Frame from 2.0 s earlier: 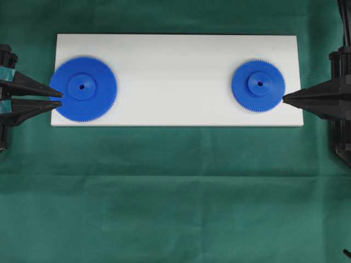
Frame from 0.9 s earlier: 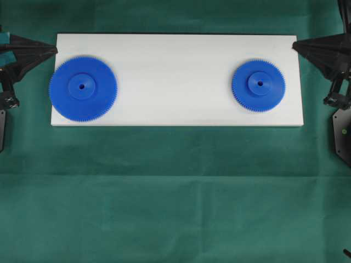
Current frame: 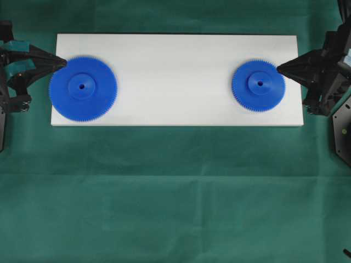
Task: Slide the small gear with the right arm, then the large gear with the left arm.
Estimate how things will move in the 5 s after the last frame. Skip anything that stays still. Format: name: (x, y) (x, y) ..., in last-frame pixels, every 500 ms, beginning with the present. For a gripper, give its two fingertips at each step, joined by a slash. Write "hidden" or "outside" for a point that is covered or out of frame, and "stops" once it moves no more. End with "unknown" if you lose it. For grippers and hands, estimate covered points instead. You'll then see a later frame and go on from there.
small blue gear: (258, 86) (258, 86) (258, 86) (256, 85) (256, 85) (257, 83) (254, 82) (224, 83) (159, 82) (134, 85) (134, 85)
large blue gear: (83, 89) (83, 89) (83, 89) (83, 89) (83, 89) (83, 89) (83, 89) (83, 89) (80, 89) (74, 90) (74, 90)
robot's left gripper: (65, 58)/(65, 58) (65, 58)/(65, 58) (65, 57)/(65, 57) (65, 57)/(65, 57) (65, 57)/(65, 57) (64, 57)/(64, 57) (62, 58)/(62, 58) (62, 60)/(62, 60) (60, 63)/(60, 63) (56, 65)/(56, 65) (56, 67)/(56, 67)
robot's right gripper: (278, 77)/(285, 62) (268, 85)/(275, 70) (260, 90)/(267, 76) (255, 89)/(262, 76) (256, 91)/(264, 77) (260, 88)/(268, 75) (259, 87)/(267, 74) (223, 91)/(230, 77) (153, 91)/(158, 75) (134, 93)/(138, 76) (134, 93)/(138, 77)

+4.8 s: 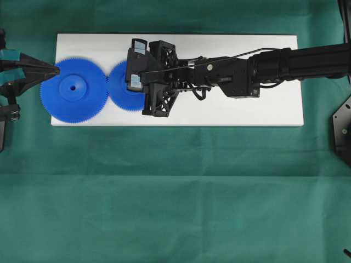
small blue gear: (134, 85) (134, 85) (144, 86) (184, 83) (237, 79) (263, 84) (270, 86) stops
robot's left gripper: (56, 66)/(56, 66) (56, 67)/(56, 67) (56, 67)/(56, 67) (57, 70)/(57, 70) (57, 71)/(57, 71) (56, 72)/(56, 72) (56, 72)/(56, 72) (56, 72)/(56, 72) (56, 72)/(56, 72) (61, 82)/(61, 82) (65, 81)/(65, 81)
robot's right gripper: (134, 93)/(138, 77) (134, 93)/(137, 77) (137, 94)/(141, 77) (190, 89)/(196, 74) (243, 88)/(252, 76) (269, 92)/(279, 81) (272, 92)/(281, 81) (269, 74)/(278, 60) (276, 71)/(284, 56) stops

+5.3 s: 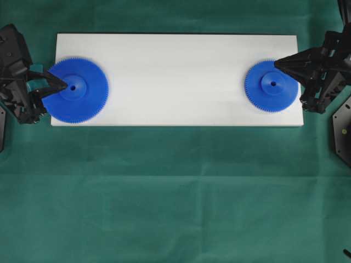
small blue gear: (271, 86) (271, 86) (271, 86) (271, 86) (271, 86) (271, 86) (277, 87) (281, 87) stops
large blue gear: (74, 90) (75, 90) (76, 90) (78, 89) (101, 83) (158, 80) (209, 81) (211, 80) (190, 78) (169, 76) (133, 80)
robot's left gripper: (68, 80)/(68, 80) (73, 81)/(73, 81) (75, 81)/(75, 81) (75, 82)/(75, 82) (92, 79)/(92, 79) (167, 74)/(167, 74) (225, 80)/(225, 80) (229, 80)/(229, 80) (223, 82)/(223, 82) (177, 78)/(177, 78) (122, 78)/(122, 78)
robot's right gripper: (276, 73)/(283, 58) (276, 74)/(284, 59) (278, 76)/(285, 61) (278, 77)/(286, 63) (278, 77)/(285, 63) (279, 80)/(286, 65) (279, 81)/(286, 66) (282, 82)/(289, 67) (284, 81)/(290, 66) (283, 81)/(290, 66) (280, 78)/(286, 63)

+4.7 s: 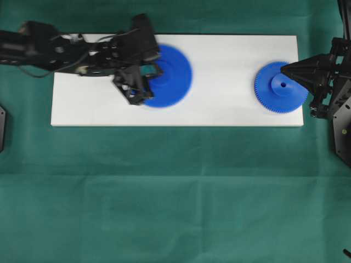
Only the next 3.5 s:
large blue gear: (160, 76) (113, 83) (85, 87) (82, 87) stops
robot's left gripper: (155, 76)/(155, 76) (101, 81)/(101, 81) (78, 85)/(78, 85) (88, 76)/(88, 76) (86, 70)/(86, 71) (77, 74)/(77, 74) (78, 80)/(78, 80) (78, 97)/(78, 97)
robot's right gripper: (283, 79)/(289, 64) (275, 78)/(282, 63) (266, 80)/(272, 65) (266, 81)/(272, 66) (265, 81)/(272, 65) (265, 81)/(272, 66) (265, 82)/(271, 67) (266, 93)/(271, 77)

